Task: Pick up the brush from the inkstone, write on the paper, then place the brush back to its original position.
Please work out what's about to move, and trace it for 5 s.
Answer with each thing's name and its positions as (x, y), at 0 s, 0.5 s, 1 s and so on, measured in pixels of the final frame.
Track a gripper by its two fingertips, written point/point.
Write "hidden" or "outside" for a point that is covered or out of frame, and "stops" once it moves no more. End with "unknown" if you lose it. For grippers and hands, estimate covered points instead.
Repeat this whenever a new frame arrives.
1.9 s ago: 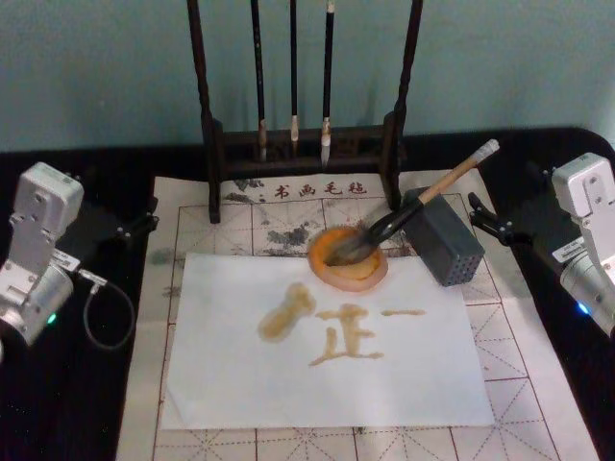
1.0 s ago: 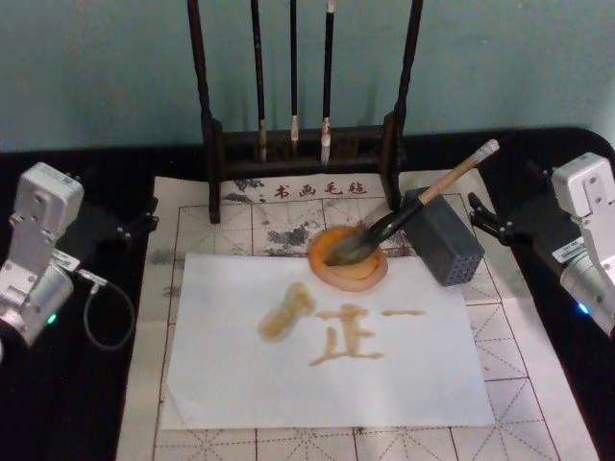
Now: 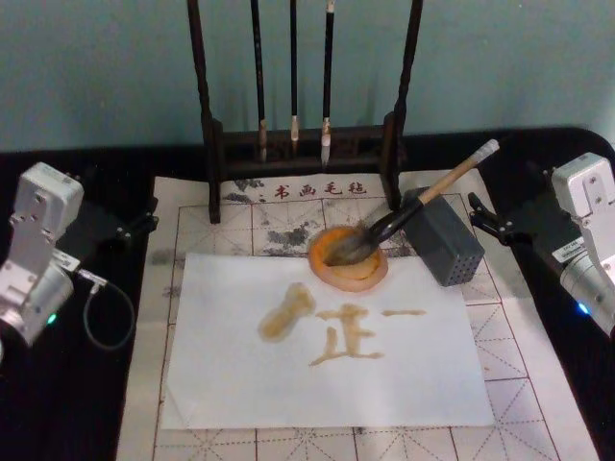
robot's right gripper: (473, 196)/(529, 164) (473, 196)/(529, 164) (473, 195)/(529, 166) (463, 192)/(514, 179) (467, 167)/(504, 183) (457, 156)/(486, 185) (448, 144)/(475, 176) (443, 141)/(469, 173) (444, 145)/(469, 177) (438, 147)/(464, 179) (436, 144)/(464, 175)

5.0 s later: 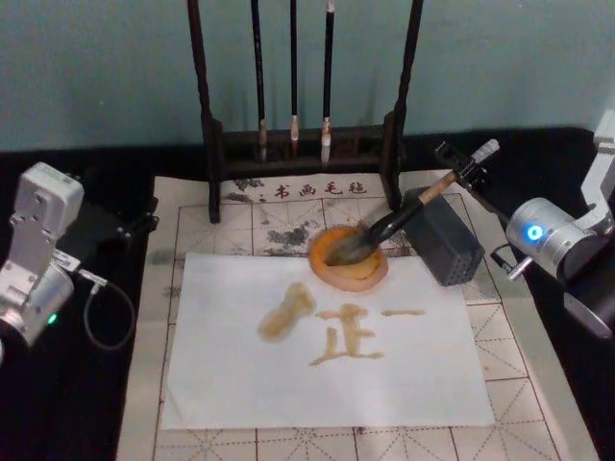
large calligraphy brush: (407, 208) (407, 208) (407, 207) (407, 205) (409, 196) (412, 176) (411, 169) (407, 193) (412, 209) (423, 221) (435, 237)
robot's right gripper: (436, 144)/(464, 175) (438, 146)/(462, 174) (444, 153)/(456, 167) (448, 158)/(454, 164) (449, 149)/(455, 155) (451, 117)/(457, 122) (437, 100)/(445, 100) (409, 140)/(419, 133) (414, 158)/(424, 150) (423, 175)/(432, 166) (435, 190)/(444, 181)

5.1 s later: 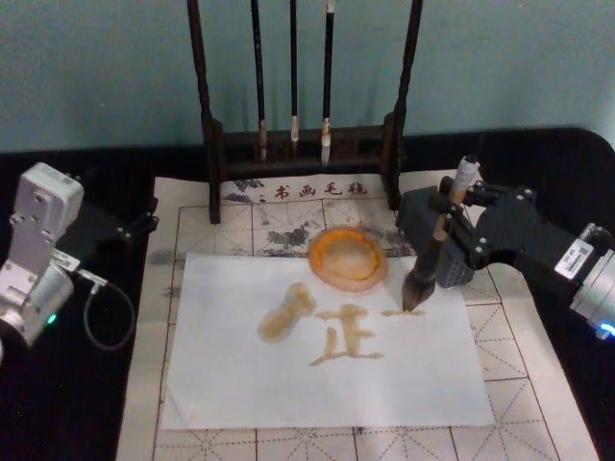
large calligraphy brush: (437, 240) (436, 240) (436, 241) (439, 246) (442, 254) (444, 260) (446, 261) (449, 263) (443, 236) (434, 211) (424, 191)
robot's right gripper: (435, 193)/(445, 183) (434, 195)/(443, 186) (433, 193)/(442, 184) (434, 202)/(443, 193) (438, 210)/(447, 200) (437, 224)/(446, 214) (439, 238)/(447, 227) (448, 226)/(457, 215) (445, 194)/(454, 184) (440, 146)/(449, 141) (448, 124)/(455, 126)

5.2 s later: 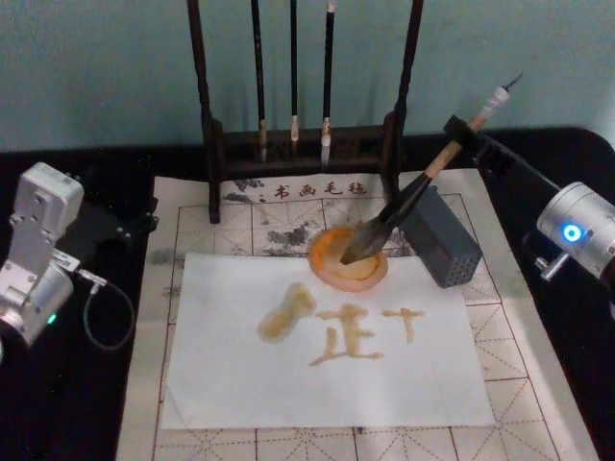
large calligraphy brush: (420, 183) (415, 186) (414, 193) (416, 197) (416, 200) (415, 203) (413, 206) (411, 209) stops
robot's right gripper: (455, 122)/(461, 125) (455, 130)/(460, 136) (459, 143)/(463, 150) (461, 148)/(466, 155) (462, 153)/(467, 160) (460, 156)/(465, 163) (457, 158)/(462, 165) (456, 162)/(461, 169) (456, 164)/(461, 171) (456, 163)/(462, 170) (451, 157)/(464, 175)

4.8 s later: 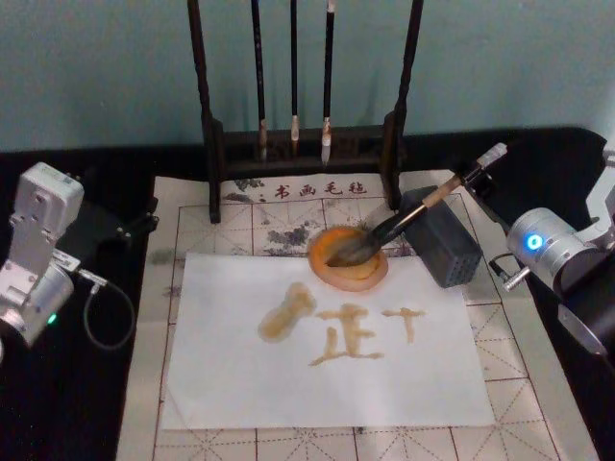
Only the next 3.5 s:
robot's right gripper: (454, 160)/(463, 172) (446, 152)/(468, 179) (444, 148)/(471, 183) (451, 161)/(476, 197) (463, 181)/(494, 210) (455, 214)/(509, 214) (450, 226)/(506, 216) (451, 225)/(507, 216)

